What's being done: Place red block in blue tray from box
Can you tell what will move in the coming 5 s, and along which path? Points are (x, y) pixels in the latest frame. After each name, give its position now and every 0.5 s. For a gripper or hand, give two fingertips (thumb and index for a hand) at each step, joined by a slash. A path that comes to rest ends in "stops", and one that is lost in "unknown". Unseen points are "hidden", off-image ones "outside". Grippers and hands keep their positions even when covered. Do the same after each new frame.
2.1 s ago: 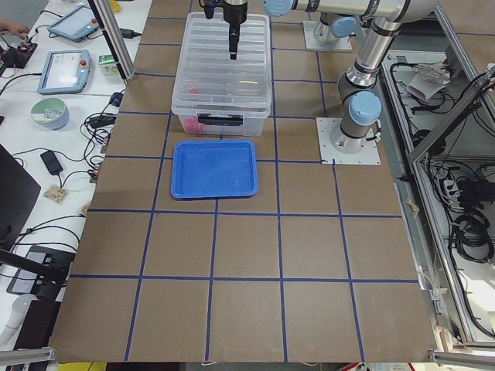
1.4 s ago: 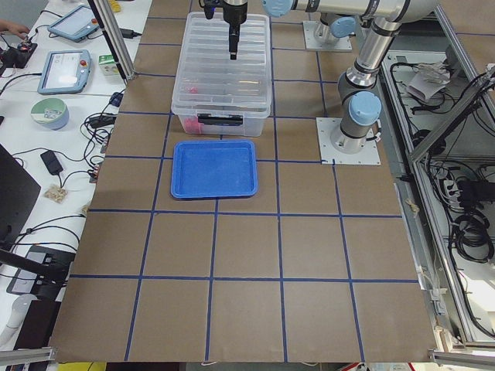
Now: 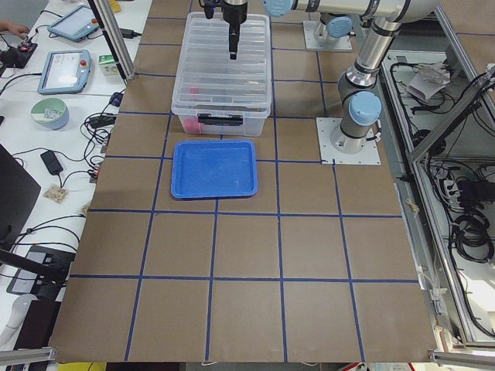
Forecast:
clear ribbed box lid: (224, 57) (224, 51) (225, 45) (225, 39) (226, 35) stops
black robot gripper: (233, 60)/(233, 56) (233, 60)/(233, 56) (233, 60)/(233, 56) (233, 60)/(233, 56) (232, 60)/(232, 56) (230, 64)/(230, 60) (227, 71)/(227, 67) (224, 79)/(224, 75) (227, 96)/(227, 91) (231, 106)/(231, 101) (232, 113)/(232, 109)
human hand: (29, 31)/(26, 39) (29, 31)/(26, 39) (29, 31)/(26, 39) (29, 31)/(26, 39) (29, 31)/(26, 39) (29, 31)/(26, 39) (29, 31)/(26, 39) (29, 31)/(26, 39) (29, 32)/(28, 36) (27, 33)/(31, 30) (26, 34)/(32, 30)

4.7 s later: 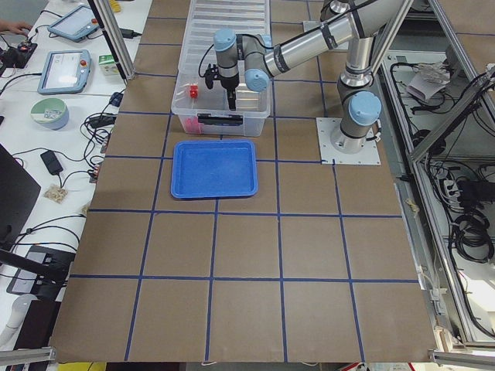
red block: hidden hidden hidden hidden hidden (219, 88) (215, 91) (216, 119) (217, 150) (218, 169) (217, 169)
black robot gripper: (233, 111)/(233, 106) (232, 116)/(232, 111) (232, 121)/(232, 117) (228, 117)/(228, 112) (223, 103)/(223, 98) (218, 94)/(218, 88) (214, 96)/(214, 90) (214, 124)/(214, 118) (215, 154)/(215, 148) (216, 159)/(216, 154) (218, 125)/(218, 120)
human hand: (26, 34)/(32, 28) (25, 33)/(31, 32) (24, 33)/(29, 35) stops

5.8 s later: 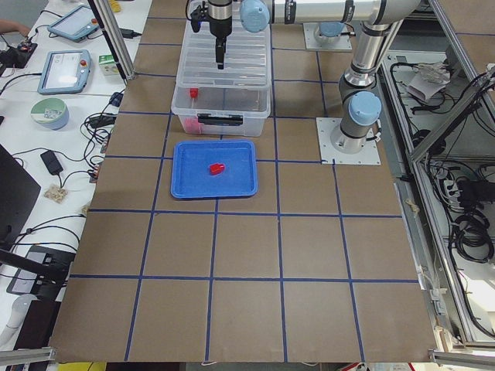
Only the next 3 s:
clear ribbed box lid: (225, 42) (224, 48) (224, 55) stops
black robot gripper: (220, 69)/(220, 64) (224, 64)/(224, 59) (227, 59)/(227, 54) stops

